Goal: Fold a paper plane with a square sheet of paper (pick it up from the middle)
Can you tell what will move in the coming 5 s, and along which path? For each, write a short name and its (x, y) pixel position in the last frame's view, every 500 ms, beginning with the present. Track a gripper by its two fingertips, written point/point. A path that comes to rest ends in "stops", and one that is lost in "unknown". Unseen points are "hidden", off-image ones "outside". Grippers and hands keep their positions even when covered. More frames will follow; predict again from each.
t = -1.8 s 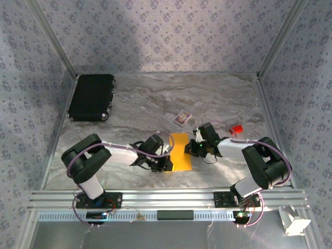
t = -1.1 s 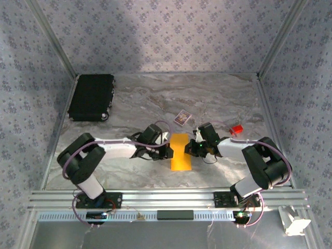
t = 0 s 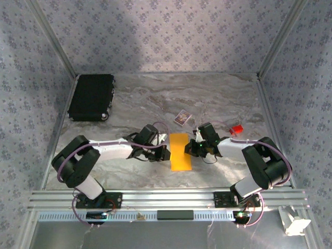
robot's left gripper: (171, 159)/(171, 159) (178, 162)/(178, 162) (174, 171)/(175, 171) (176, 158)/(177, 158) (175, 157)/(176, 157) (177, 139)/(178, 139) (179, 135)/(179, 135) (177, 138)/(177, 138) stops
robot's right gripper: (185, 152)/(186, 152) (186, 152)/(186, 152) (186, 152)/(186, 152) (186, 152)/(186, 152) (186, 152)/(186, 152) (193, 149)/(196, 151) (195, 159)/(199, 162) (190, 163)/(195, 167) (189, 165)/(195, 169) (186, 158)/(191, 161) (185, 154)/(189, 157)

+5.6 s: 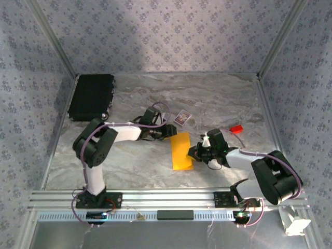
robot's left gripper: (172, 136)/(177, 134) (162, 133)/(169, 131) (167, 144)/(174, 145) (183, 159)/(190, 167) (183, 158)/(190, 171) (183, 157)/(190, 167) (185, 161)/(186, 162) (184, 159)/(184, 159) (188, 154)/(188, 154) (185, 156)/(185, 156) (183, 157)/(183, 158)
robot's right gripper: (187, 154)/(187, 154) (185, 150)/(187, 152) (184, 149)/(187, 151) (186, 150)/(186, 151) (186, 150)/(186, 151) (186, 150)/(187, 150) (186, 149)/(187, 150) (196, 143)/(199, 147) (201, 146)/(204, 149) (192, 158)/(192, 158) (188, 162)/(188, 162)

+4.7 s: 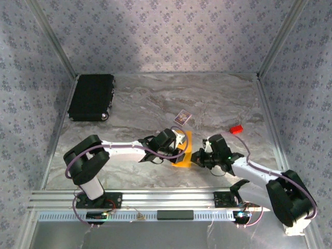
robot's left gripper: (184, 157)/(184, 157) (182, 158)/(182, 158) (184, 157)/(184, 157) (184, 156)/(185, 156) (185, 157)/(185, 157) (184, 154)/(184, 154) (181, 154)/(181, 154) (179, 155)/(179, 155) stops

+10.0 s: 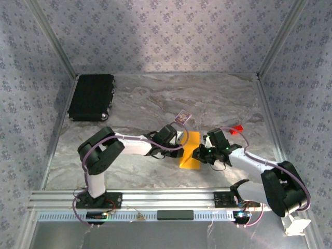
robot's right gripper: (192, 156)/(193, 157) (193, 156)/(193, 156) (191, 154)/(191, 154) (186, 153)/(186, 153) (188, 155)/(188, 155) (191, 152)/(191, 152) (193, 148)/(193, 148) (197, 149)/(197, 150) (194, 148)/(194, 148) (188, 154)/(188, 154) (189, 155)/(189, 155)

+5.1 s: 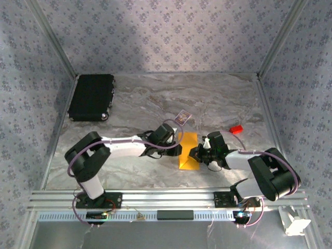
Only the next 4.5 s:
robot's left gripper: (176, 151)/(180, 151) (187, 158)/(188, 159) (187, 165)/(189, 165) (185, 166)/(186, 166) (181, 168)/(183, 169) (181, 163)/(182, 163) (184, 161)/(185, 162) (182, 162)/(182, 162) stops

